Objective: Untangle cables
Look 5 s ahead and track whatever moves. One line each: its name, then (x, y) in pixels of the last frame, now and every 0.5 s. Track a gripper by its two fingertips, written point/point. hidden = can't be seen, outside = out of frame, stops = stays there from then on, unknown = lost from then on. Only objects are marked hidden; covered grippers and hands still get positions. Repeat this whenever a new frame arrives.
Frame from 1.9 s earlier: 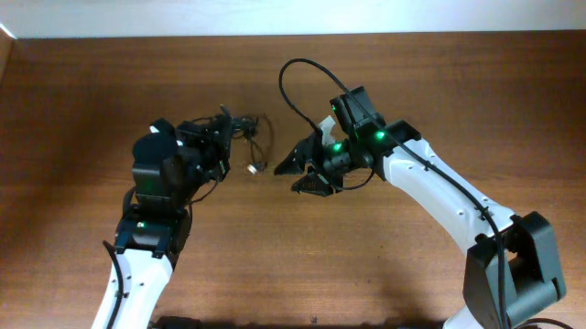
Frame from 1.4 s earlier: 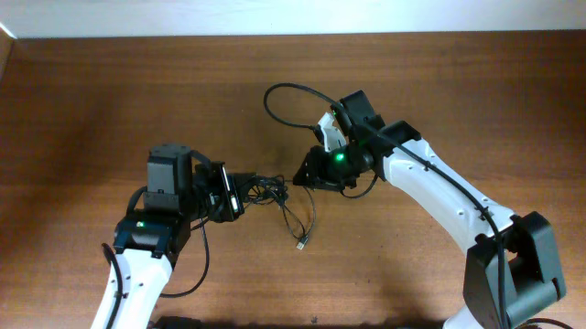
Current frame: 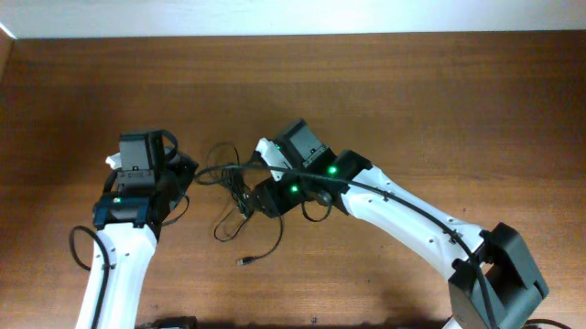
tangled black cables: (238, 199) (254, 199) (277, 200) (285, 191) (257, 175) (266, 160) (270, 163) (277, 138) (326, 147) (339, 146) (336, 149)
robot's left gripper: (186, 167)/(186, 167) (180, 189)/(183, 183) (254, 202)/(268, 192) (270, 188)/(270, 188) (243, 170)/(243, 169) (257, 158)/(257, 159) (261, 158)/(261, 159) (262, 138)/(263, 138) (337, 129)/(337, 129) (332, 138)/(332, 138) (321, 137)/(321, 137)
robot's right gripper: (253, 205)/(268, 195) (249, 191)/(249, 191) (285, 186)/(286, 186) (306, 189)/(306, 189) (362, 181)/(369, 183) (332, 171)/(341, 172) (298, 160)/(304, 158) (415, 156)/(437, 155) (388, 176)/(411, 185) (371, 166)/(372, 161) (403, 146)/(406, 146)

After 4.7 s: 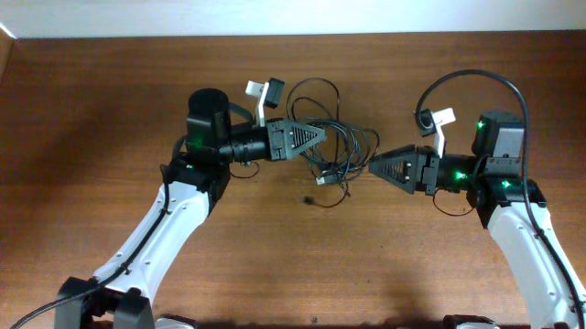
tangled black cables: (334, 143) (338, 153) (334, 153) (346, 161) (344, 154) (344, 151) (339, 156) (340, 156) (348, 159) stops
robot's left gripper: (323, 135)/(323, 134) (328, 142)/(328, 142) (325, 139)/(325, 139) (348, 148)/(348, 148) (341, 150)/(342, 150) (337, 145)/(338, 145) (336, 142)/(337, 143) (338, 142)/(338, 142) (344, 147)/(344, 147) stops
robot's right gripper: (371, 167)/(371, 161) (384, 154)/(387, 153) (364, 163)/(366, 158) (357, 158)/(368, 159) (362, 154)/(380, 157) (366, 141)/(385, 141) (361, 157)/(384, 151) (362, 165)/(387, 155) (361, 146)/(387, 139) (370, 150)/(398, 145) (368, 164)/(394, 156)

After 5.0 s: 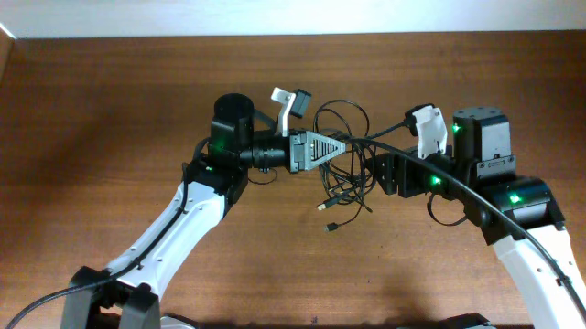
tangled black cables: (346, 161) (347, 141) (369, 160) (373, 172) (370, 179) (447, 230) (395, 217) (381, 218) (381, 218) (372, 208) (340, 164)
robot's left gripper: (344, 148)/(344, 148) (349, 138)/(349, 138) (309, 158)/(321, 156) (319, 155)/(343, 155) (376, 169)/(376, 169) (279, 170)/(279, 170) (370, 160)/(389, 181) (325, 154)/(359, 176) (369, 168)/(388, 201) (375, 192)/(375, 192) (342, 146)/(342, 146)
robot's right gripper: (368, 164)/(394, 156) (372, 138)/(394, 140) (401, 144)/(401, 144) (371, 152)/(371, 152) (392, 181)/(392, 181) (481, 161)/(482, 161) (404, 157)/(405, 156) (417, 157)/(417, 157) (421, 157)/(421, 157) (416, 161)/(417, 161) (393, 180)/(423, 185)

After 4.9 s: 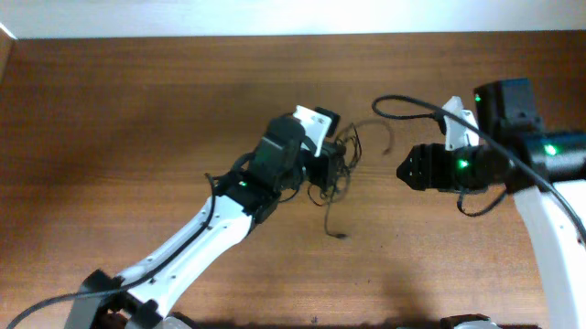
tangled black cables: (338, 167) (351, 150) (340, 150) (294, 170) (275, 191) (272, 191) (269, 191) (268, 192) (268, 191) (273, 183) (285, 171)
robot's left gripper: (345, 150)/(345, 150) (350, 112)/(350, 112) (362, 97)/(362, 97) (277, 163)/(278, 162) (281, 197)/(296, 184) (279, 206)/(304, 183) (262, 230)/(283, 200) (276, 213)/(277, 211) (272, 190)/(272, 190) (265, 163)/(265, 163) (242, 170)/(242, 170)
robot's right gripper: (399, 173)/(429, 176) (367, 158)/(393, 173) (386, 150)/(386, 150) (374, 184)/(397, 194) (362, 199)/(397, 206) (372, 197)/(408, 203) (373, 196)/(409, 202) (371, 204)/(411, 211) (330, 189)/(357, 195) (314, 192)/(341, 205) (338, 179)/(369, 187)

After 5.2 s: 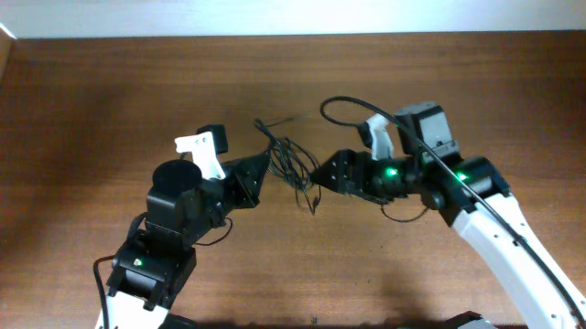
tangled black cables: (291, 164) (278, 146) (279, 161) (280, 148) (280, 132) (281, 151) (281, 174) (280, 196) (283, 192) (286, 187) (287, 185)
robot's left gripper: (265, 157)/(265, 157) (290, 141)/(290, 141) (271, 149)/(271, 149) (262, 137)/(262, 137) (265, 125)/(265, 125) (258, 131)/(258, 131) (267, 206)/(274, 176) (260, 189)/(276, 171) (263, 188)/(274, 176) (280, 182)/(280, 182) (276, 185)/(276, 185)
robot's right gripper: (314, 178)/(343, 187) (282, 183)/(314, 201) (342, 159)/(376, 178) (295, 163)/(321, 174) (275, 146)/(305, 166) (351, 163)/(387, 187) (372, 176)/(408, 198) (358, 189)/(397, 207) (357, 194)/(391, 207) (322, 198)/(337, 194) (300, 191)/(310, 180)

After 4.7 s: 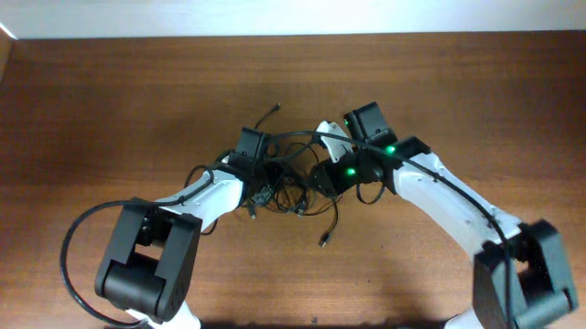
tangled black cables: (287, 185) (287, 186) (285, 189) (285, 189) (287, 187) (286, 190) (284, 192) (259, 184) (200, 156) (269, 151) (294, 168)
robot's left gripper: (281, 182)/(281, 182) (277, 186)/(277, 186) (278, 187)/(278, 187) (278, 187)/(278, 187) (278, 187)/(278, 187) (278, 187)/(278, 187) (278, 188)/(278, 188) (238, 185)/(238, 185) (168, 130)/(168, 130) (276, 120)/(276, 120) (278, 139)/(278, 139)
robot's right gripper: (307, 183)/(322, 174) (297, 186)/(305, 177) (294, 192)/(295, 191) (292, 196)/(300, 189) (292, 180)/(301, 174) (293, 199)/(296, 197) (294, 206)/(294, 206) (362, 202)/(362, 202) (410, 187)/(410, 187) (364, 197)/(370, 198) (368, 195)/(400, 200)

